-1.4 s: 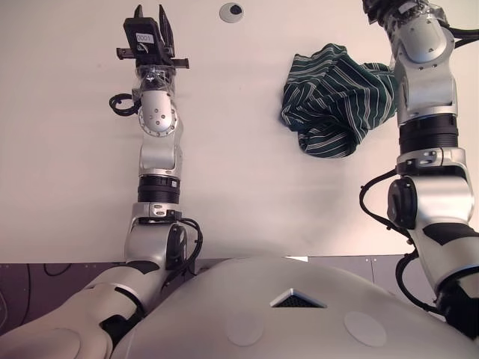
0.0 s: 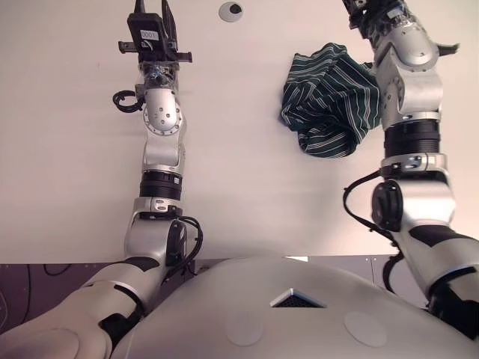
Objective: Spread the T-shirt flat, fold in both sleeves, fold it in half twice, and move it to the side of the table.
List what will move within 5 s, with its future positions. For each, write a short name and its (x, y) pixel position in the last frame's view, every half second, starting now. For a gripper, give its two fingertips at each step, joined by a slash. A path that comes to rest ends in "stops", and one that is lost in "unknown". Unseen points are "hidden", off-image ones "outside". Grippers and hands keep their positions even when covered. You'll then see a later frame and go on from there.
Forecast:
green striped T-shirt: (338, 99) (305, 102) (272, 105) (239, 108) (239, 104) (238, 82) (240, 75) (238, 72) (229, 59) (225, 52) (226, 42)
left gripper: (140, 0)/(163, 0) (162, 46)/(179, 51) (185, 92)/(196, 103) (207, 138)/(212, 154) (211, 122)/(214, 129) (219, 20)/(224, 21) (222, 3)/(227, 9) (228, 26)/(232, 36) (209, 11)/(214, 14) (200, 0)/(206, 0) outside
right gripper: (332, 0)/(355, 0) (319, 11)/(342, 5) (307, 22)/(329, 10) (295, 34)/(316, 16) (295, 45)/(314, 26) (295, 101)/(303, 80) (254, 110)/(263, 93) (246, 79)/(255, 47) (241, 111)/(253, 87) (232, 131)/(244, 117) outside

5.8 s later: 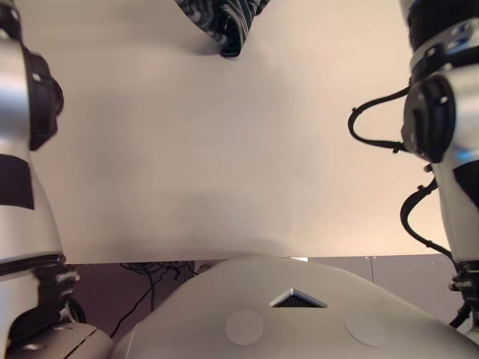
green striped T-shirt: (226, 15) (242, 20) (236, 25) (245, 130) (249, 116) (247, 35) (234, 22) (242, 90) (251, 137) stops
left gripper: outside outside outside (198, 245)/(197, 250) outside outside outside (200, 151)/(200, 155) (207, 208)/(207, 214) (148, 167)/(153, 173) (173, 163)/(175, 168)
right gripper: outside outside outside (319, 238)/(320, 233) outside outside outside (322, 146)/(323, 141) (329, 199)/(329, 193) (354, 163)/(355, 151) (355, 159)/(359, 149)

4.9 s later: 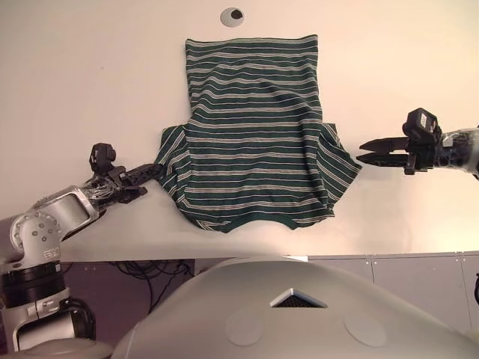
green striped T-shirt: (253, 137) (257, 135) (258, 135) (255, 133) (253, 131) (252, 130) (251, 129) (250, 127) (250, 125) (250, 118) (251, 104)
left gripper: (162, 165)/(165, 170) (215, 156)/(216, 161) (181, 144)/(188, 154) (185, 169)/(190, 178) (205, 203)/(206, 209) (208, 207)/(208, 212) (206, 203)/(206, 207) (205, 200)/(205, 205) (204, 198)/(204, 202) (201, 170)/(203, 175) (197, 105)/(204, 108)
right gripper: (356, 158)/(359, 147) (355, 163)/(359, 157) (352, 175)/(353, 171) (336, 172)/(337, 166) (318, 164)/(319, 155) (308, 186)/(309, 178) (300, 215)/(301, 210) (291, 218)/(292, 213) (282, 214)/(283, 209) (277, 189)/(279, 182) (280, 131)/(284, 122)

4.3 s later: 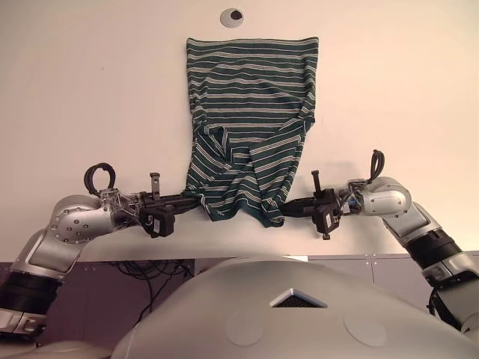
green striped T-shirt: (249, 124) (250, 110) (251, 95) (252, 81) (234, 96) (236, 97) (237, 97) (238, 97) (240, 113) (237, 108) (288, 68)
left gripper: (203, 197)/(203, 201) (199, 131)/(203, 135) (194, 66)/(204, 69) (190, 0)/(204, 2) (199, 79)/(196, 108) (192, 103)/(193, 129) (189, 126)/(192, 147) (199, 139)/(199, 147) (190, 115)/(191, 121) (142, 71)/(150, 76) (133, 24)/(145, 25)
right gripper: (276, 212)/(277, 206) (279, 154)/(282, 146) (282, 96)/(287, 86) (285, 38)/(293, 26) (196, 162)/(197, 148) (241, 159)/(240, 137) (276, 156)/(273, 131) (266, 150)/(266, 140) (272, 105)/(273, 97) (285, 62)/(295, 54) (298, 63)/(311, 49)

